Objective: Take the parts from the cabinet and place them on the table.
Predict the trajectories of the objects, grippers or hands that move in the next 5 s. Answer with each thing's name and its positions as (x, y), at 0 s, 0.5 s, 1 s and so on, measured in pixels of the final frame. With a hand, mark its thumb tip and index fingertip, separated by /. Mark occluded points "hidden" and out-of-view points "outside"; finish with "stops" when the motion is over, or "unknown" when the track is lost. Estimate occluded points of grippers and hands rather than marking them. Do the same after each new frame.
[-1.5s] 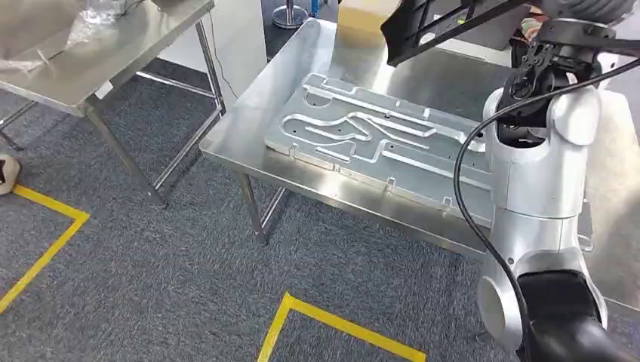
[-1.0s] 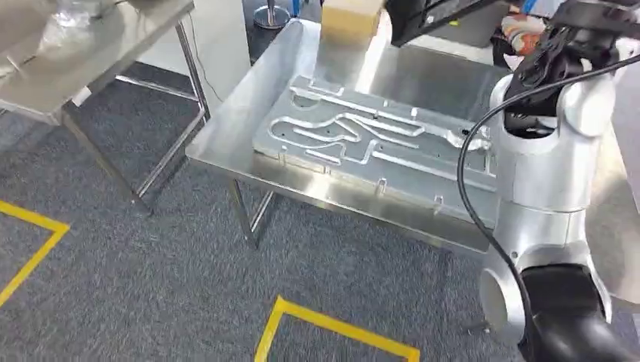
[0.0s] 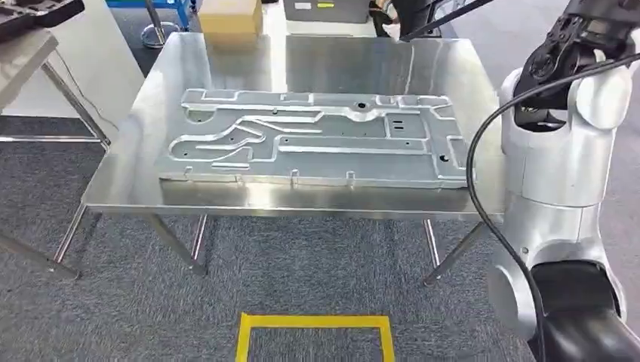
black plastic bracket: (440, 14) (455, 20) (469, 26) (478, 30) (479, 31) (478, 35) (456, 48) (433, 61) (405, 78) (388, 79) (406, 79)
right robot hand: outside outside outside outside outside outside outside (450, 8)/(438, 16) (392, 30)/(389, 40) (375, 37)/(374, 47) (404, 34)/(401, 44)

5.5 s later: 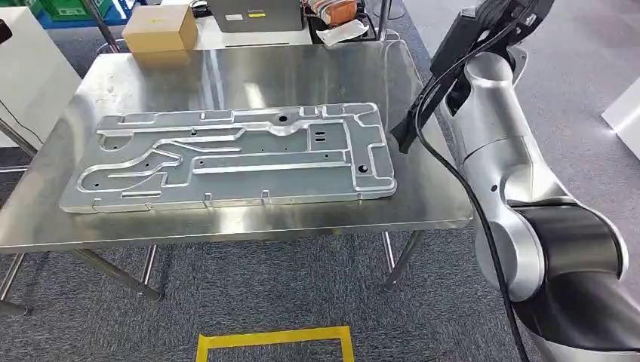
black plastic bracket: (455, 66) (462, 55) (494, 43) (476, 96) (461, 111) (445, 127) (452, 119) (460, 112) (467, 95) (465, 56) (467, 32)
right robot hand: (486, 17)/(470, 27) (508, 5)/(486, 16) (577, 14)/(553, 27) (540, 79)/(520, 88) (520, 91)/(501, 101) (499, 104)/(482, 114) (506, 95)/(489, 106) (512, 87)/(495, 98) (522, 68)/(502, 81) (528, 23)/(505, 34) (536, 0)/(512, 5)

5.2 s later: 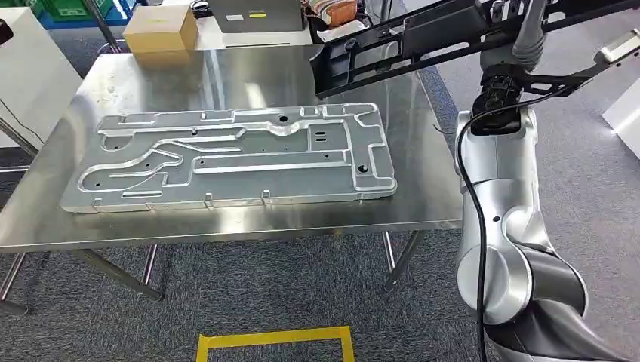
black plastic bracket: (470, 30) (471, 46) (472, 62) (471, 64) (467, 70) (458, 74) (445, 77) (433, 83) (426, 85) (431, 85) (448, 68)
right robot hand: (541, 0)/(516, 3) (536, 15)/(514, 21) (530, 29)/(511, 40) (527, 34)/(508, 45) (520, 37)/(504, 49) (509, 41)/(494, 51) (488, 41)/(474, 54) (471, 48)/(457, 62) (464, 48)/(450, 62) (471, 51)/(457, 66) (493, 28)/(478, 42)

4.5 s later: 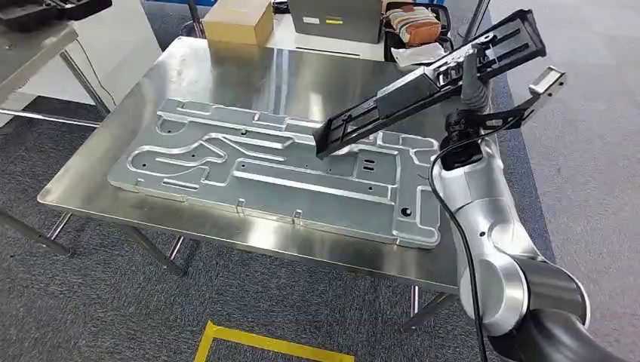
black plastic bracket: (431, 85) (448, 68) (451, 75) (432, 100) (414, 105) (396, 103) (397, 117) (398, 118) (404, 119) stops
right robot hand: (471, 51)/(457, 66) (493, 28)/(478, 42) (498, 38)/(482, 53) (474, 73)/(461, 85) (457, 77)/(447, 89) (420, 81)/(422, 92) (427, 83)/(436, 94) (489, 55)/(522, 38) outside outside outside

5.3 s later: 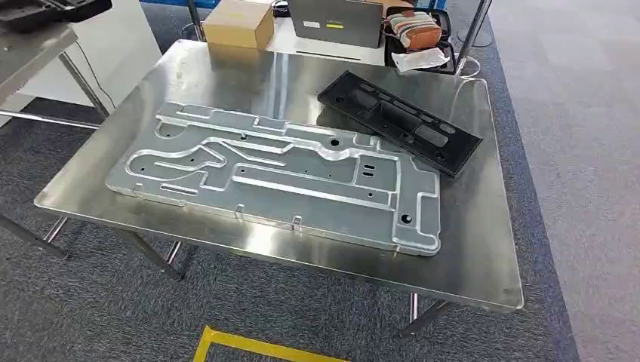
black plastic bracket: (399, 123) (398, 123) (398, 113) (403, 105) (389, 96) (351, 88) (330, 86) (324, 85) (322, 85) (325, 84) (314, 78)

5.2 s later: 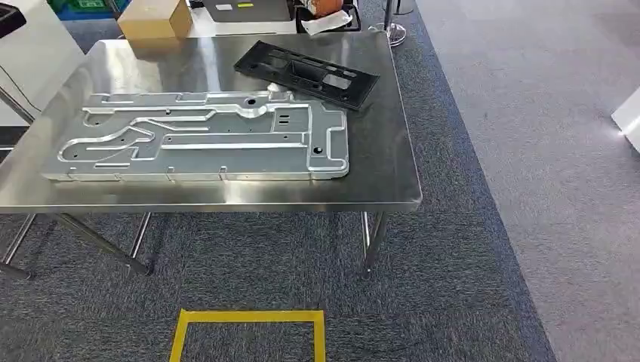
black plastic bracket: (306, 75) (311, 64) (300, 49) (261, 38) (216, 28) (213, 13) (220, 5) (258, 2) (322, 1) (355, 1) hidden

